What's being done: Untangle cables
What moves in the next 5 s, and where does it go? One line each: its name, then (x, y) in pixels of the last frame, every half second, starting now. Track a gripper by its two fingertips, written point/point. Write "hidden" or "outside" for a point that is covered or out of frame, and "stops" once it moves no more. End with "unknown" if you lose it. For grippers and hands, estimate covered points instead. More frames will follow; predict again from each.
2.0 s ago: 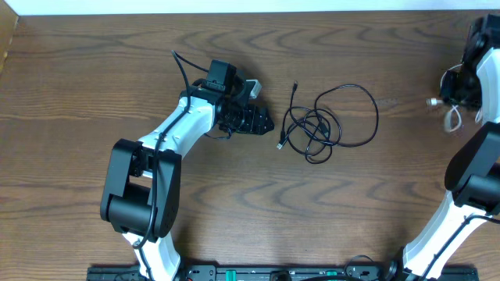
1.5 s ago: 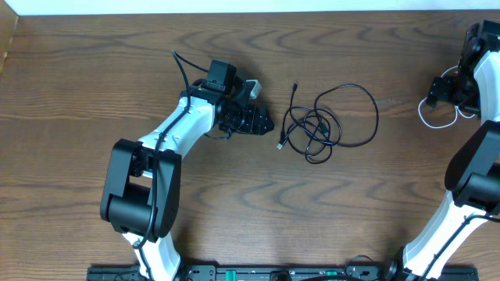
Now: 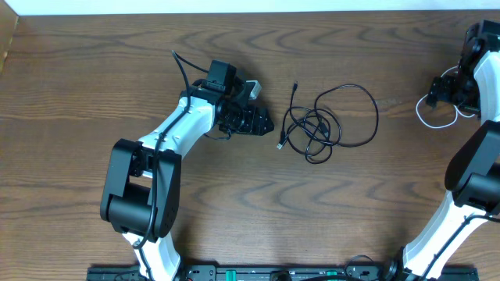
robot's right gripper: (437, 106)/(478, 117) (437, 106)/(478, 117) (437, 106)/(478, 117) (437, 106)/(478, 117) (437, 106)/(478, 117) (437, 106)/(478, 117) (439, 99)/(480, 110) (426, 100)/(465, 113) (391, 109)/(418, 126) (357, 111)/(385, 123) (320, 116)/(352, 123)

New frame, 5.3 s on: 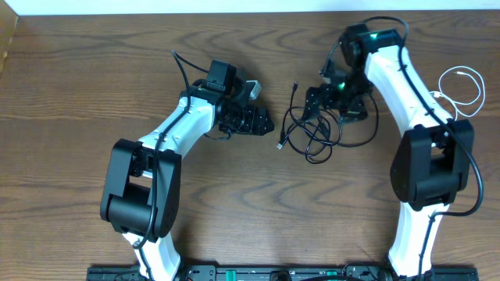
black cable: (327, 124) (327, 124) (326, 125) (318, 127) (303, 130) (291, 133) (292, 133) (298, 131) (303, 128) stops
robot's right gripper: (303, 119)/(336, 123) (305, 114)/(339, 119) (302, 127)/(334, 134) (294, 127)/(323, 136) (272, 140)/(303, 144) (265, 145)/(295, 147) (270, 149)/(292, 151) (292, 133)/(303, 134) (310, 123)/(343, 128) (316, 122)/(350, 127) (315, 123)/(349, 129)

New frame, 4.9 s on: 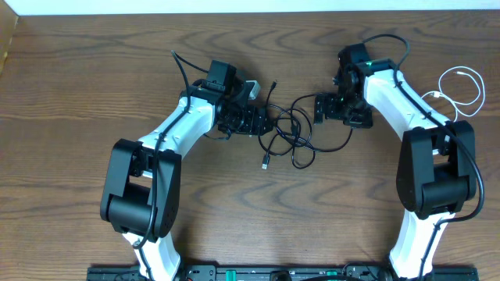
black cable: (303, 128) (302, 128) (295, 129) (291, 131) stops
robot's right gripper: (316, 121)/(349, 126) (307, 133)/(339, 138) (291, 137)/(322, 140) (282, 142)/(311, 145) (286, 134)/(316, 136) (290, 132)/(322, 133) stops

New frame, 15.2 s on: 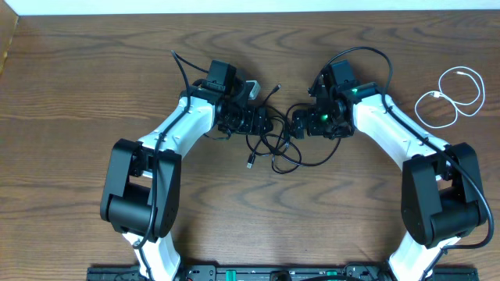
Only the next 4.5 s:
black cable: (291, 133) (291, 133) (291, 133) (291, 133) (291, 133) (291, 133) (291, 133) (291, 133) (285, 133) (279, 134)
robot's right gripper: (291, 132)/(322, 132) (291, 132)/(322, 132) (291, 132)/(322, 132) (303, 127)/(307, 127) (303, 120)/(326, 120) (318, 120)/(348, 122) (329, 123)/(350, 126) (331, 138)/(343, 141) (326, 143)/(333, 145) (292, 140)/(302, 141)

